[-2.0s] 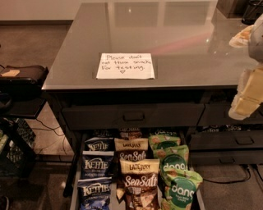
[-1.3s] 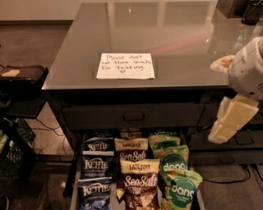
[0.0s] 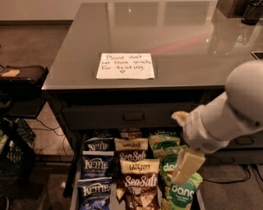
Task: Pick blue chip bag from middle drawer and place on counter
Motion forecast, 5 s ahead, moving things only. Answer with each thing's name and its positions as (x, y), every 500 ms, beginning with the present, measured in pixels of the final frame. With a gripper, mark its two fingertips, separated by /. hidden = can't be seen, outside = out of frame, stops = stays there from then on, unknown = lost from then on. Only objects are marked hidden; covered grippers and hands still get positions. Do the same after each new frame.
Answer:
robot gripper: (173, 116)/(174, 182) (156, 132)/(157, 193) (144, 142)/(145, 201) (137, 148)/(138, 207) (129, 156)/(134, 208) (120, 163)/(124, 208) (115, 166)/(121, 208) (111, 166)/(116, 208) (104, 173)/(107, 206) (97, 184)/(98, 198) (91, 181)/(93, 199)

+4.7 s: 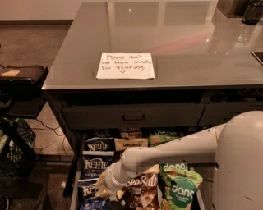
blue Kettle chip bag: (95, 197) (95, 197) (95, 197) (95, 197) (95, 197) (95, 198) (95, 200) (93, 200) (92, 196) (93, 185) (93, 179)
robot gripper: (96, 187)/(96, 195) (89, 178)/(92, 200) (86, 175)/(89, 202) (85, 175)/(89, 202) (88, 174)/(91, 201) (91, 178)/(92, 199) (93, 187)/(92, 194) (90, 187)/(90, 193) (88, 183)/(88, 189) (89, 173)/(89, 179) (89, 167)/(89, 173)

